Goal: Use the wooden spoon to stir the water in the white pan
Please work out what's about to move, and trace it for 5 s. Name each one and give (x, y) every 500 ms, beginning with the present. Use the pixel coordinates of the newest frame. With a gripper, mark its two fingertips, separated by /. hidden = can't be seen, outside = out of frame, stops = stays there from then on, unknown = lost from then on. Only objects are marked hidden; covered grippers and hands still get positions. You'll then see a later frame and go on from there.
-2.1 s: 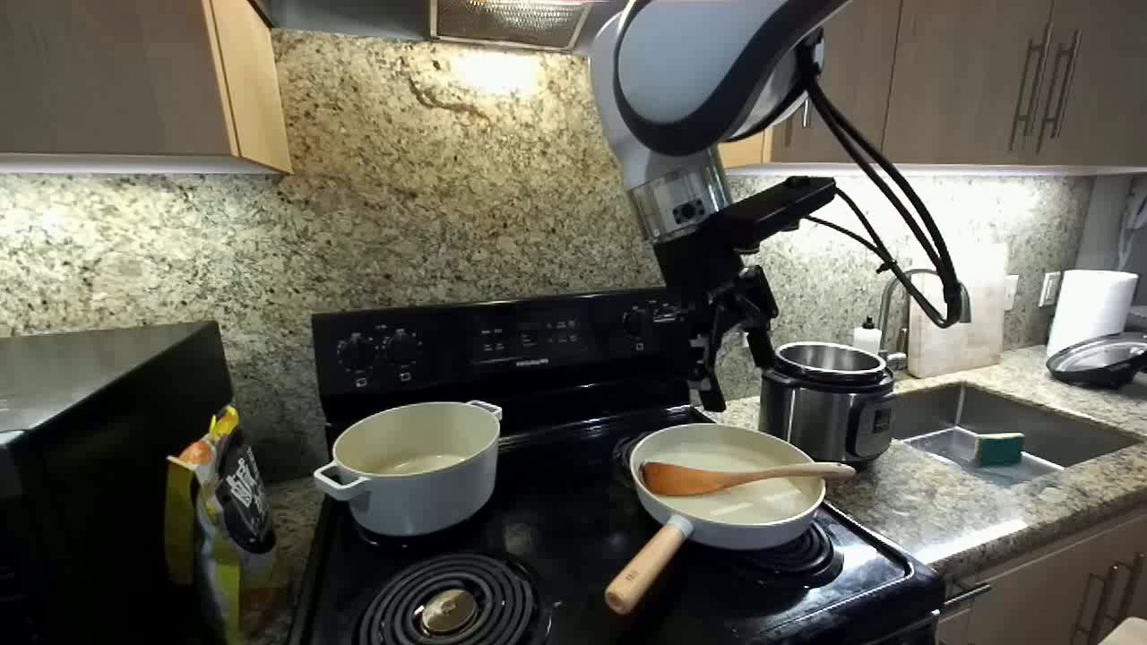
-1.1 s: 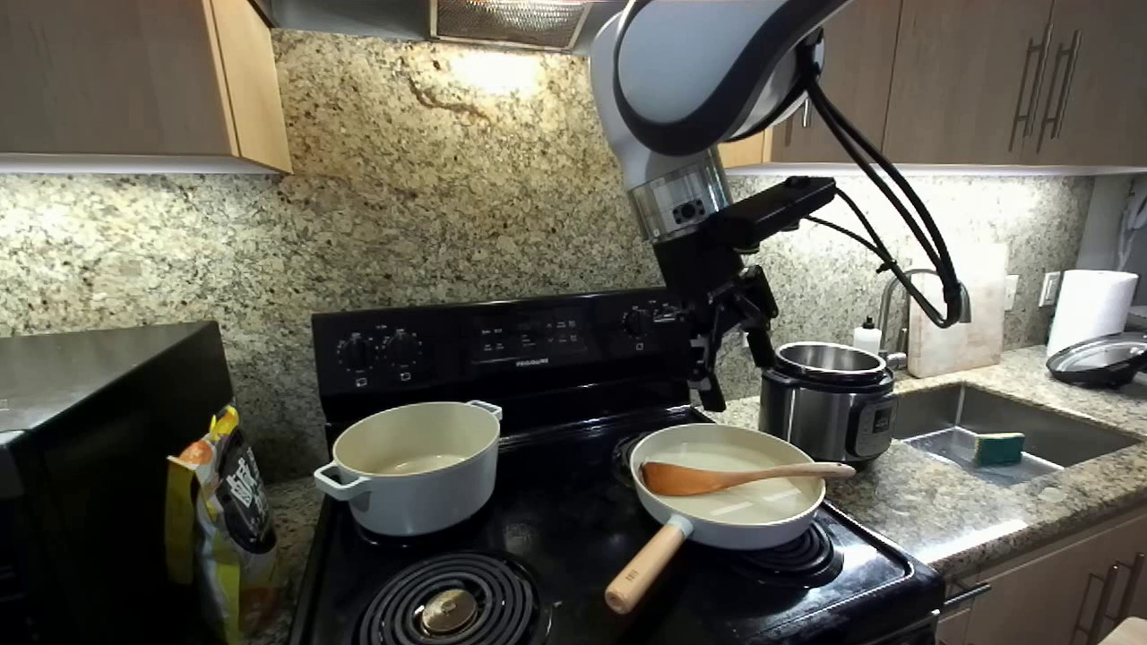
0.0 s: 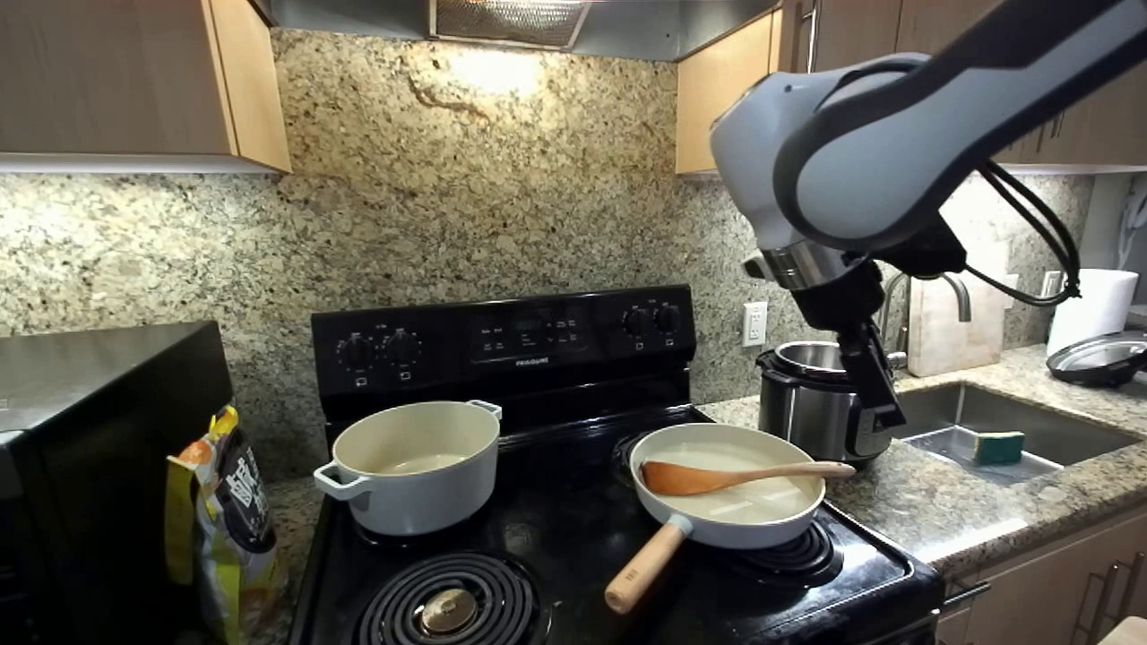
wooden spoon: (738, 477) (738, 477) (738, 477) (738, 477) (738, 477) (738, 477) (738, 477) (737, 480) (737, 484) (755, 493) (787, 486)
gripper: (883, 372)/(892, 422) (882, 353)/(900, 398) (889, 357)/(910, 400) (886, 350)/(916, 390) (833, 387)/(864, 424) (817, 437)/(846, 470) (821, 446)/(850, 475) (810, 461)/(832, 482) (809, 466)/(818, 474) (826, 464)/(836, 471) (860, 444)/(871, 450)

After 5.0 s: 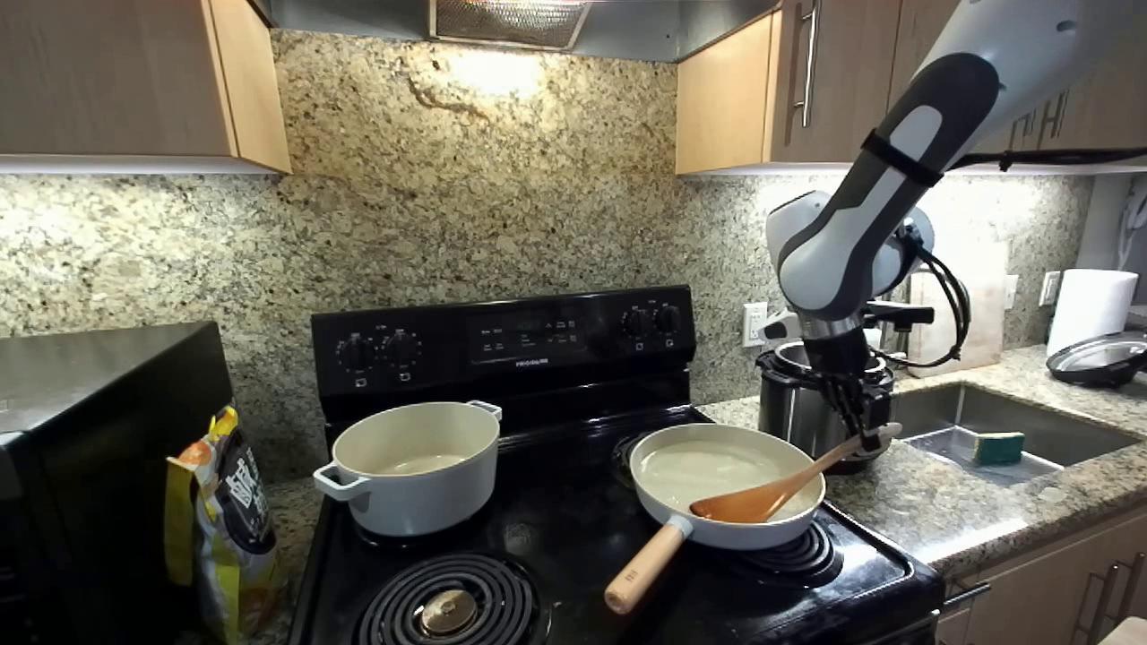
wooden spoon: (787, 486) (818, 468) (835, 444) (828, 416) (794, 425) (765, 436) (737, 446) (760, 473) (821, 475) (853, 455) (837, 424)
gripper: (860, 444)/(871, 450) (893, 424)/(902, 430) (922, 404)/(927, 410) (898, 387)/(898, 393) (858, 392)/(858, 398) (835, 406)/(835, 413) (801, 411)/(803, 418) (833, 442)/(838, 449) (898, 440)/(903, 447) (933, 416)/(935, 422) (913, 384)/(912, 390)

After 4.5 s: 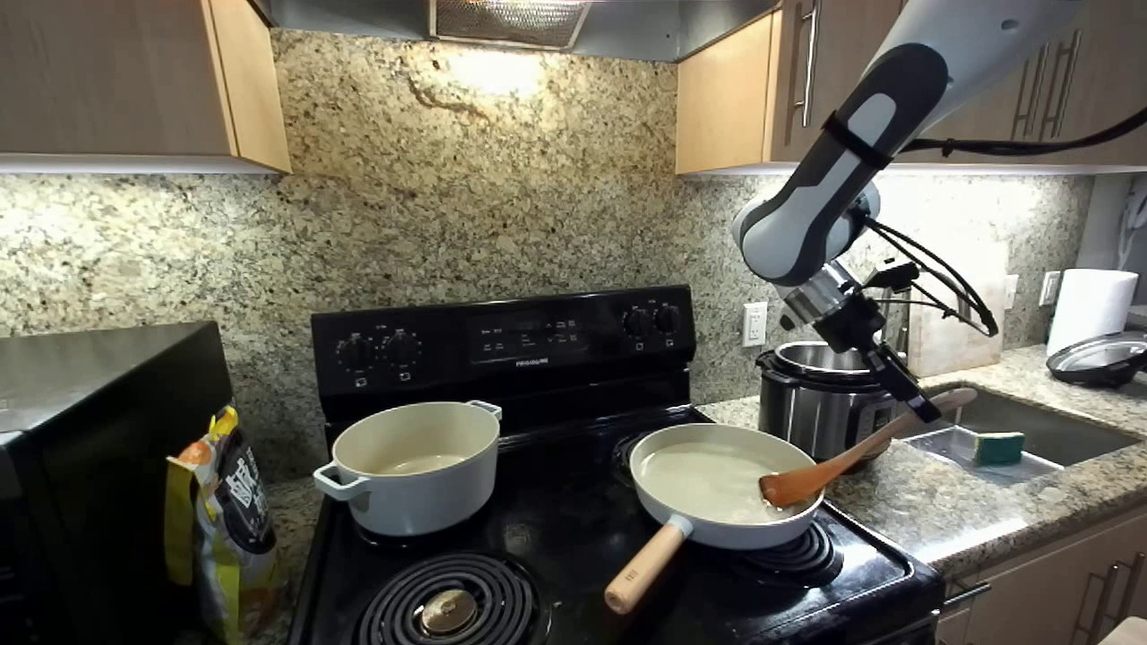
wooden spoon: (855, 453) (836, 422) (803, 418) (763, 429) (738, 447) (753, 463) (795, 466) (828, 463) (844, 449) (832, 433) (797, 429)
gripper: (932, 414)/(934, 420) (910, 382)/(910, 388) (860, 377)/(860, 383) (823, 392)/(824, 398) (794, 403)/(797, 409) (825, 421)/(832, 426) (872, 424)/(879, 428) (908, 414)/(913, 419) (921, 405)/(924, 410) (904, 394)/(903, 400) (861, 397)/(859, 404)

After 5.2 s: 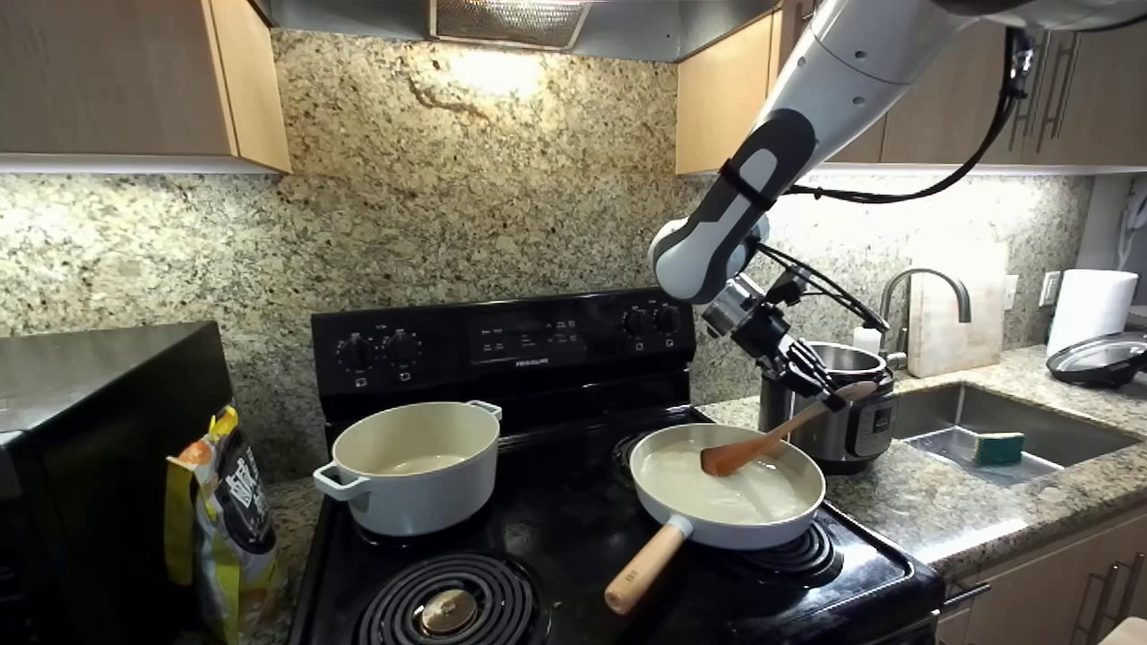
wooden spoon: (780, 432) (749, 442) (754, 461) (793, 460) (806, 452) (790, 448) (776, 450) (775, 458) (778, 461) (793, 452) (778, 448)
gripper: (843, 400)/(842, 408) (813, 405)/(815, 413) (819, 419)/(824, 426) (869, 418)/(874, 424) (886, 411)/(889, 417) (859, 412)/(859, 418) (831, 423)/(832, 430) (826, 429)/(829, 437) (855, 425)/(858, 433) (866, 418)/(868, 426) (853, 414)/(854, 421)

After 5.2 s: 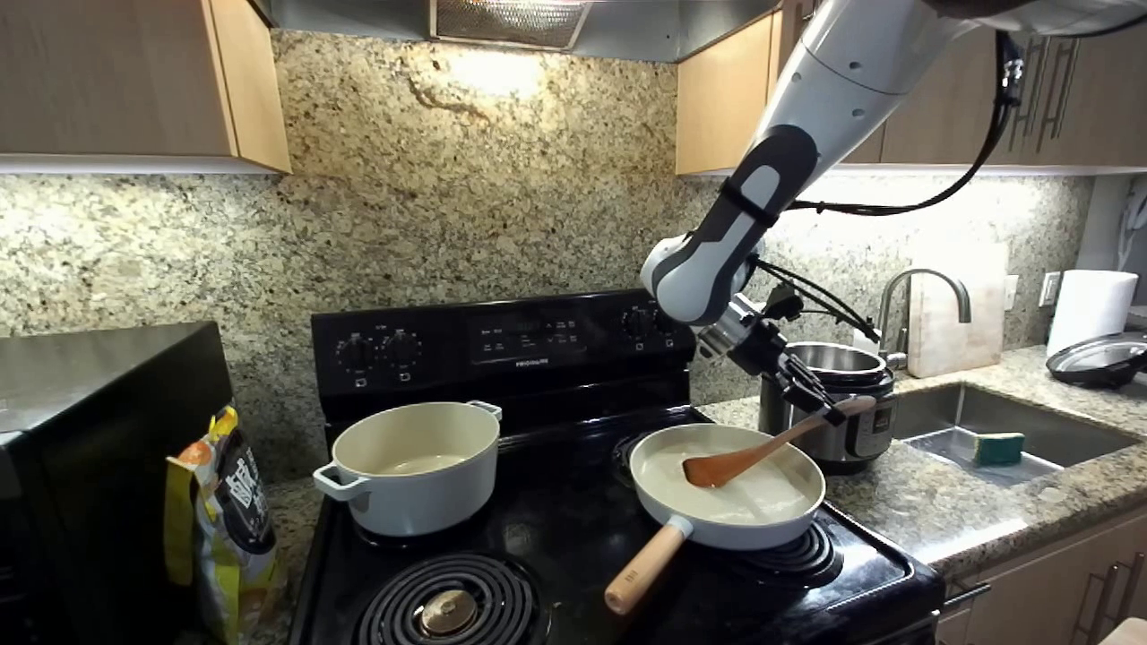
wooden spoon: (771, 446) (750, 460) (794, 466) (809, 457) (813, 443) (790, 443) (772, 454) (780, 463) (794, 458) (802, 450) (785, 443)
gripper: (839, 414)/(840, 421) (820, 421)/(825, 429) (874, 429)/(881, 437) (907, 417)/(912, 424) (891, 402)/(894, 410) (860, 401)/(863, 408) (836, 411)/(840, 418) (853, 419)/(859, 426) (876, 411)/(881, 418) (875, 405)/(879, 412) (851, 400)/(854, 407)

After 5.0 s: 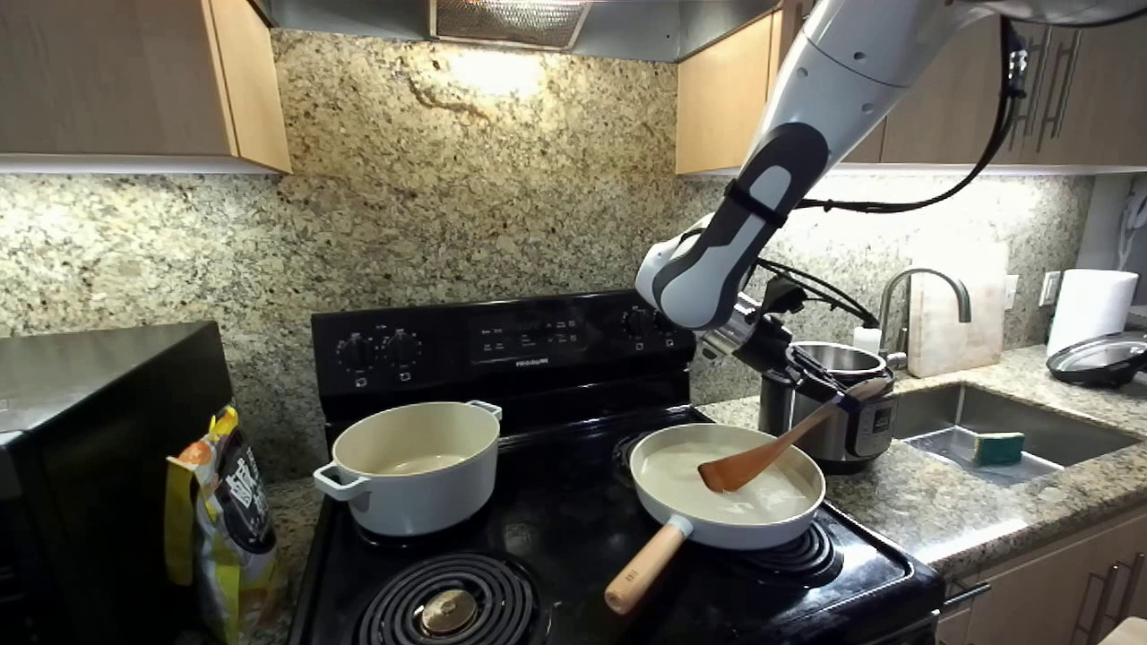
wooden spoon: (785, 443) (755, 453) (777, 460) (803, 461) (832, 451) (827, 446) (806, 441) (777, 448) (756, 459) (766, 465) (795, 466)
gripper: (851, 400)/(854, 407) (824, 412)/(828, 419) (837, 420)/(843, 427) (881, 411)/(887, 418) (905, 405)/(910, 413) (901, 405)/(904, 413) (876, 409)/(876, 417) (847, 420)/(848, 428) (828, 428)/(832, 435) (841, 426)/(846, 433) (872, 420)/(879, 427)

